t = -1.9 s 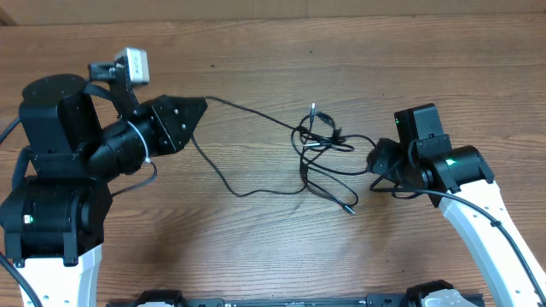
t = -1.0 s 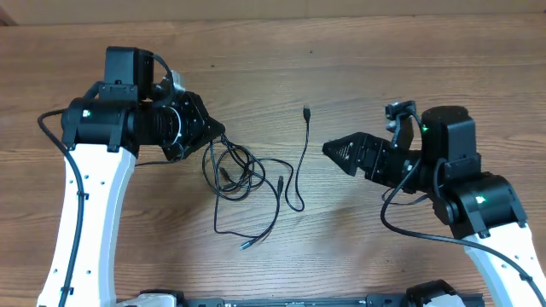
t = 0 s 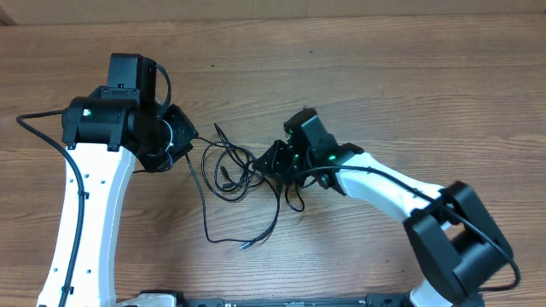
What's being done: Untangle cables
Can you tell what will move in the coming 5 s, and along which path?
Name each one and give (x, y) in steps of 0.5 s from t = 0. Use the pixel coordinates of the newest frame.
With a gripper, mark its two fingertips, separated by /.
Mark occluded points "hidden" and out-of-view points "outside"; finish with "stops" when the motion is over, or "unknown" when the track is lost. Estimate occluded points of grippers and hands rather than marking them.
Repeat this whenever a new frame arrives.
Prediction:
thin black cable: (230, 189) (230, 189) (232, 187) (239, 175) (237, 152) (235, 130) (225, 110) (181, 98) (27, 166) (53, 47) (77, 81)
long black cable with silver plug: (237, 175) (237, 175) (242, 174) (261, 167) (255, 170) (248, 173) (242, 175) stops
black cable with black USB plug: (267, 165) (266, 166) (270, 166) (291, 159) (289, 159) stops
robot's left gripper: (191, 146)/(191, 146) (191, 146)/(191, 146) (190, 147)/(191, 147) (189, 147)/(189, 147) (215, 155)/(215, 155) (211, 105)/(211, 105) (230, 45)/(230, 45) (102, 19)/(103, 18) outside outside outside
robot's right gripper: (255, 167)/(262, 170) (252, 170)/(258, 175) (250, 175)/(250, 175) (286, 134)/(286, 134) (304, 136)/(336, 144) (291, 152)/(329, 161) (265, 163)/(301, 167) (264, 162)/(300, 166) (271, 175)/(309, 179) stops

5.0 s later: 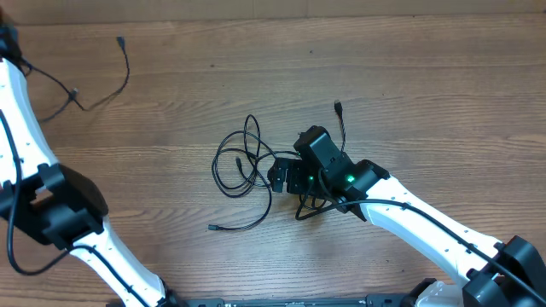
long black cable with silver plug: (242, 175) (242, 175) (242, 175) (242, 175) (242, 175) (242, 175) (242, 175) (242, 175) (242, 175) (249, 160) (292, 81)
black cable with black USB plug: (286, 159) (286, 159) (286, 159) (286, 159) (286, 159) (286, 159) (286, 159) (286, 159) (286, 159) (294, 155) (316, 142)
robot's left gripper: outside (76, 81)/(76, 76) (74, 56)/(78, 20) (48, 87)/(73, 50) (94, 105)/(113, 67) (70, 101)/(102, 58) (156, 94)/(205, 73) (227, 130)/(265, 119) (245, 151)/(271, 144) (264, 127)/(264, 127) (288, 69)/(288, 69)
robot's right gripper: (272, 175)/(309, 179) (272, 175)/(309, 179) (272, 175)/(309, 179) (272, 175)/(309, 179) (272, 175)/(309, 179) (263, 158)/(297, 160) (331, 135)/(375, 143) (360, 159)/(406, 167) (362, 164)/(407, 172) (364, 170)/(410, 178) (359, 170)/(406, 178)

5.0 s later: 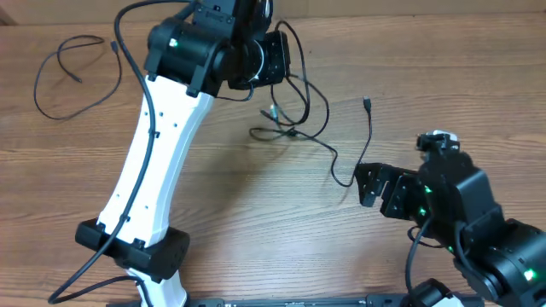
long black cable with silver plug: (292, 81) (285, 69) (210, 91) (118, 122) (43, 151) (34, 171) (44, 186) stops
black cable with black USB plug: (316, 142) (320, 139) (312, 142) (301, 146) (292, 149) stops
robot's left gripper: (288, 69)/(288, 69) (285, 19)/(285, 19) outside (23, 47)/(24, 47) outside outside (14, 176)/(10, 162) (51, 148)/(30, 109) (79, 78)/(78, 34) (190, 125)/(210, 82) (263, 171)/(270, 136)
robot's right gripper: (359, 170)/(406, 178) (334, 165)/(378, 178) (329, 165)/(372, 178) (327, 170)/(370, 183) stops

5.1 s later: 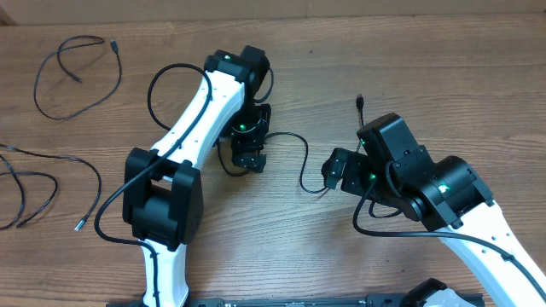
black cable with black USB plug: (292, 149) (292, 149) (292, 149) (292, 149) (292, 149) (286, 146) (194, 108) (109, 81) (114, 102) (112, 126) (84, 162)
robot's left gripper: (261, 172)/(263, 137) (240, 179)/(242, 145) (164, 165)/(195, 123) (210, 178)/(246, 157) (246, 153)/(275, 157) (259, 160)/(259, 160) (148, 91)/(148, 91) (116, 84)/(117, 84) (124, 89)/(125, 88) (38, 110)/(38, 110) outside

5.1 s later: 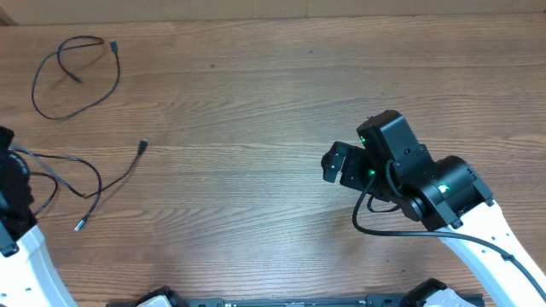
black cable with black USB plug: (78, 169) (105, 149) (138, 133) (152, 126) stops
robot's left gripper: outside (58, 99)/(58, 99) (108, 127)/(108, 127) (102, 152)/(120, 117) (70, 147)/(95, 100) (83, 168)/(119, 123) (108, 223)/(150, 194) (128, 249)/(159, 211) (139, 258)/(164, 217) stops
robot's right gripper: (327, 162)/(370, 175) (327, 162)/(370, 175) (327, 162)/(370, 175) (327, 162)/(370, 175) (327, 162)/(370, 175) (327, 162)/(370, 175) (325, 159)/(368, 172) (325, 159)/(368, 172) (325, 160)/(368, 173) (335, 160)/(380, 173) (371, 145)/(416, 164)

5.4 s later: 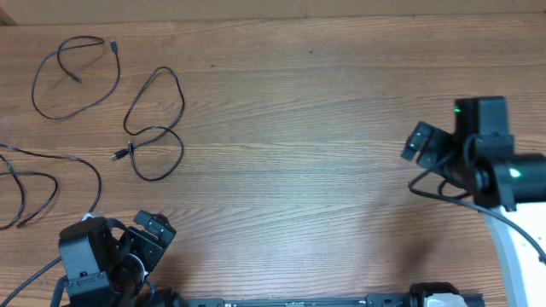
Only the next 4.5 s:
robot's right gripper: (410, 142)/(455, 163) (441, 164)/(492, 185) (451, 207)/(505, 226) (459, 252)/(515, 267) (459, 277)/(517, 289) (463, 286)/(523, 294) (458, 209)/(518, 205) (425, 170)/(476, 166) (410, 165)/(457, 162) (403, 167)/(446, 166)

